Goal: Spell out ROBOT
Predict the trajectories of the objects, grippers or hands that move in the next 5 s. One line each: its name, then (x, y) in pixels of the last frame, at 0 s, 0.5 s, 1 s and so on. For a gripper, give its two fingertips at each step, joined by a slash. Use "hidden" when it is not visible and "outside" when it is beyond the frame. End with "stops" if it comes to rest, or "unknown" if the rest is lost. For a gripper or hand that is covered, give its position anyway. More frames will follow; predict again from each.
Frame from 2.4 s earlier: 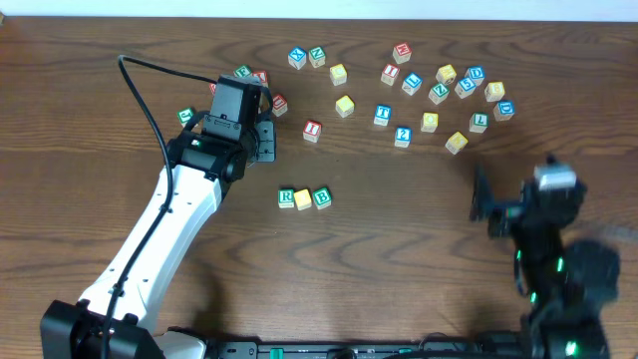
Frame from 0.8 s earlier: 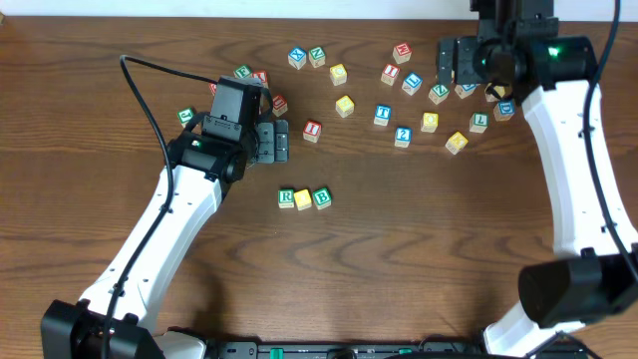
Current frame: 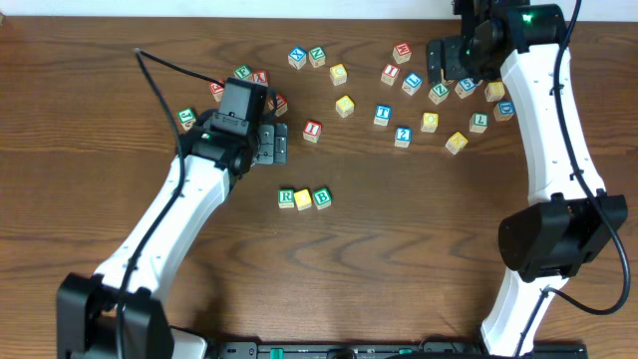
robot's right gripper: (431, 68)/(482, 65) (422, 65)/(472, 61) (420, 65)/(470, 61) (405, 80)/(453, 74) (407, 91)/(455, 88) (410, 104)/(456, 109) (410, 112)/(455, 121) (414, 106)/(459, 113) (414, 115)/(445, 118) (413, 124)/(443, 127) (415, 111)/(449, 115)

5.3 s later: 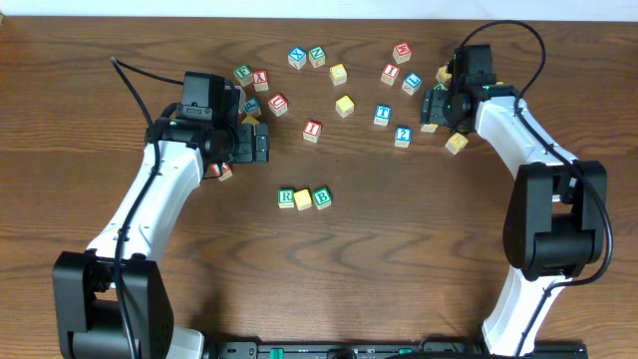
robot's right gripper: (426, 109)/(461, 115) (416, 111)/(448, 115) (414, 109)/(441, 113) (416, 119)/(442, 125) (420, 121)/(438, 124) (420, 126)/(439, 130) (421, 118)/(439, 122) stops

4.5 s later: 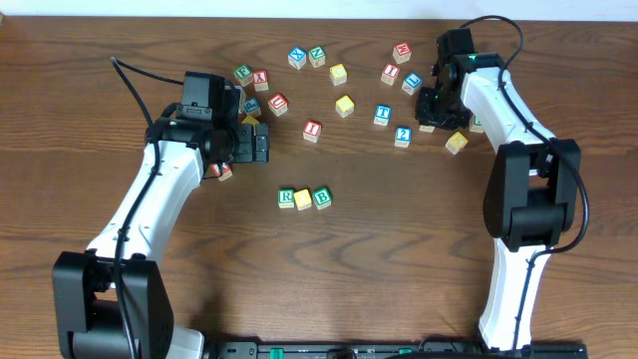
robot's right gripper: (424, 121)/(435, 124) (423, 121)/(436, 124) (422, 121)/(436, 124) (420, 120)/(434, 122) (421, 117)/(435, 120) (421, 114)/(434, 116) (420, 116)/(434, 118) (421, 121)/(435, 123) (423, 121)/(433, 122) (423, 120)/(432, 122) (432, 92)/(444, 93)

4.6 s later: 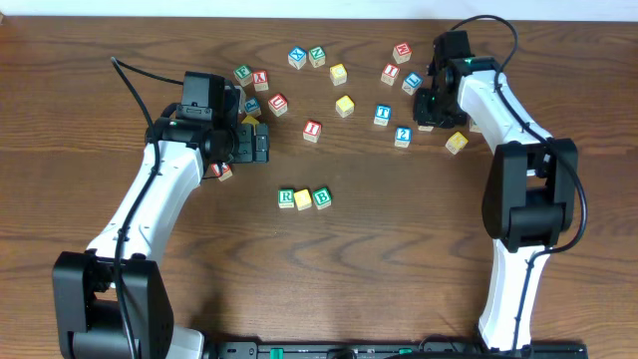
robot's right gripper: (423, 120)/(433, 121) (435, 87)/(447, 89) (407, 109)/(417, 109) (357, 140)/(366, 139) (356, 178)/(364, 177) (350, 193)/(358, 192) (338, 196)/(346, 194) (338, 195)/(347, 194) (342, 199)/(350, 197) (340, 198)/(349, 196) (337, 197)/(349, 195)

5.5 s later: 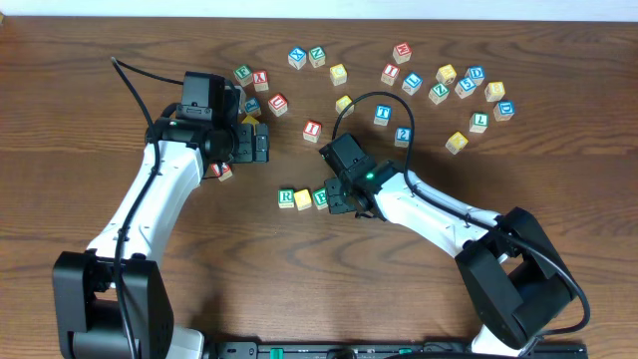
robot's right gripper: (336, 197)/(350, 195) (335, 196)/(350, 194) (333, 194)/(349, 192) (333, 193)/(349, 191) (336, 188)/(353, 185) (333, 181)/(350, 178) (354, 177)/(368, 175) (363, 188)/(374, 187) (355, 193)/(367, 192) (345, 199)/(358, 197) (354, 188)/(367, 187)

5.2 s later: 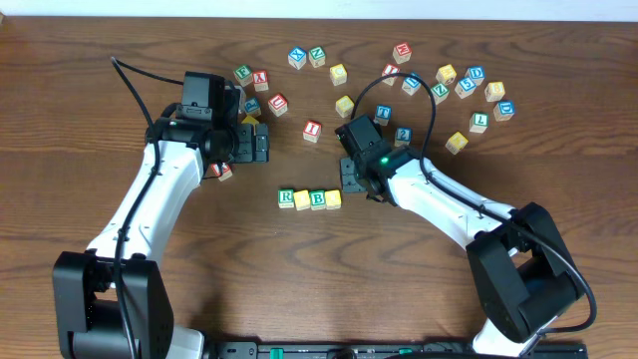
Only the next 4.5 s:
robot's right gripper: (354, 174)/(366, 173) (351, 126)/(370, 126) (376, 75)/(398, 78) (369, 99)/(391, 104) (378, 90)/(401, 97) (379, 95)/(402, 102) (374, 104)/(396, 110) (375, 111)/(395, 117) stops

